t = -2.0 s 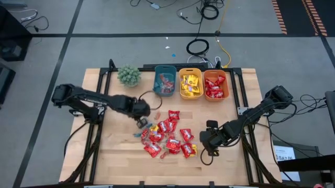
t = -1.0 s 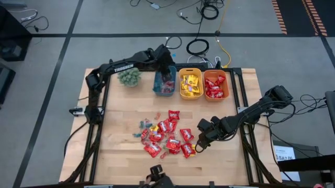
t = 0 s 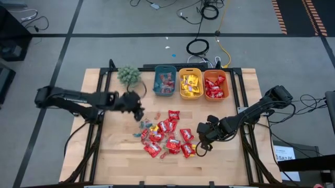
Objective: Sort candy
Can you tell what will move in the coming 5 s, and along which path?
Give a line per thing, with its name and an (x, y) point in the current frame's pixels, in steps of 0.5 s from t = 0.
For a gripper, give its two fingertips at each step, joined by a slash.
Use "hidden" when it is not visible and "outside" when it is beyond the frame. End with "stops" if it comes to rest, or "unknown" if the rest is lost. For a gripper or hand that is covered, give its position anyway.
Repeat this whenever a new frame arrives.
blue wrapped hard candy: (137, 135) hidden hidden hidden hidden hidden hidden (169, 76) stops
robot's left gripper: (142, 104)/(145, 108) (136, 126)/(139, 132) (137, 135)/(138, 137) (138, 117)/(138, 117) (160, 82)/(160, 83) (165, 71)/(166, 75) (155, 67)/(157, 72) (140, 104)/(142, 109) (140, 123)/(144, 126) (136, 124)/(136, 124) (143, 96)/(143, 96)

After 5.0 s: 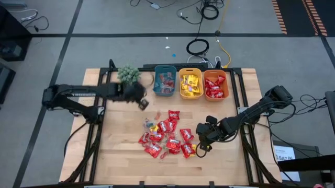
robot's left gripper: (143, 96)/(143, 96) (162, 76)/(163, 78) (167, 69)/(169, 73) (160, 82)/(163, 86) (142, 106)/(145, 110) (141, 112)/(142, 117) (133, 116)/(133, 121) (130, 114)/(130, 119) (132, 111)/(132, 116) (132, 109)/(133, 114) (132, 108)/(133, 113)
robot's right gripper: (200, 137)/(201, 132) (197, 132)/(200, 127) (197, 131)/(201, 127) (197, 132)/(200, 127) (193, 132)/(195, 126) (174, 119)/(176, 113) (158, 115)/(160, 110) (159, 120)/(161, 117) (157, 96)/(157, 96) (162, 76)/(165, 73) (163, 76)/(169, 70)

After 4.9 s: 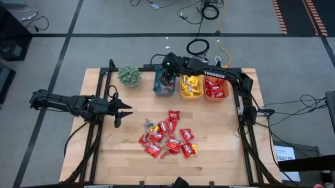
robot's left gripper: (132, 108)/(133, 113) (132, 108)/(133, 113) (132, 112)/(132, 117) (132, 117)/(131, 123) (132, 117)/(131, 123) (132, 117)/(131, 123) (132, 117)/(131, 122) (132, 110)/(133, 115) (132, 107)/(133, 112) (132, 108)/(132, 116) (133, 111)/(133, 118)
robot's right gripper: (162, 75)/(168, 69) (161, 84)/(166, 77) (151, 108)/(155, 101) (145, 128)/(147, 121) (148, 126)/(149, 122) (146, 120)/(146, 119) (157, 79)/(157, 79) (164, 76)/(167, 74) (173, 88)/(177, 84) (174, 106)/(178, 102) (179, 126)/(183, 123)

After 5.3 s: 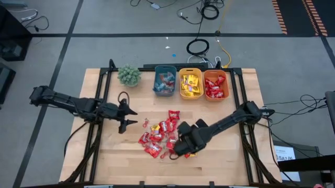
red wrapped hard candy: (146, 124) (146, 124) hidden hidden hidden (162, 78) stops
robot's left gripper: (138, 114)/(138, 122) (142, 118)/(144, 124) (147, 123)/(148, 125) (156, 110)/(156, 110) (157, 74)/(157, 75) (157, 71)/(160, 75) (156, 75)/(158, 79) (142, 100)/(144, 103) (136, 107)/(138, 110) (132, 108)/(133, 112) (138, 108)/(138, 113)
robot's right gripper: (186, 133)/(190, 130) (200, 153)/(203, 150) (215, 165)/(219, 162) (211, 164)/(214, 160) (205, 159)/(209, 156) (204, 155)/(208, 152) (204, 151)/(208, 149) (194, 148)/(197, 144) (181, 128)/(185, 124) (181, 129)/(190, 125) (186, 138)/(192, 135)

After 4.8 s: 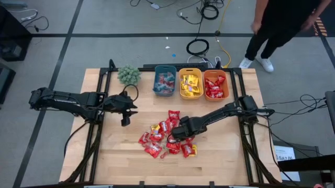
red Skittles packet: (188, 136) (193, 122) hidden hidden (214, 81) hidden hidden hidden (213, 82) (213, 82) hidden
red Skittles packet: (174, 115) (174, 115) (174, 115) (174, 115) (174, 115) (174, 115) (175, 115) (175, 115) (176, 115) hidden (214, 84)
robot's right gripper: (184, 135)/(193, 132) (191, 130)/(192, 130) (200, 97)/(200, 97) (214, 76)/(217, 75) (210, 74)/(217, 72) (204, 81)/(210, 78) (176, 105)/(181, 99) (173, 119)/(177, 113) (178, 111)/(178, 110) (199, 85)/(199, 85) (217, 77)/(218, 77)

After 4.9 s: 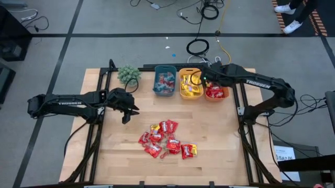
red Skittles packet: (172, 126) (172, 126) (172, 126) (172, 126) (172, 126) (172, 126) hidden hidden (175, 110) (196, 85) (209, 82)
robot's right gripper: (216, 78)/(216, 77) (218, 77)/(223, 76) (219, 78)/(226, 77) (212, 81)/(219, 78) (181, 112)/(185, 107) (174, 124)/(177, 118) (166, 127)/(169, 121) (166, 125)/(167, 125) (177, 110)/(177, 110) (199, 85)/(199, 85) (213, 80)/(213, 80)

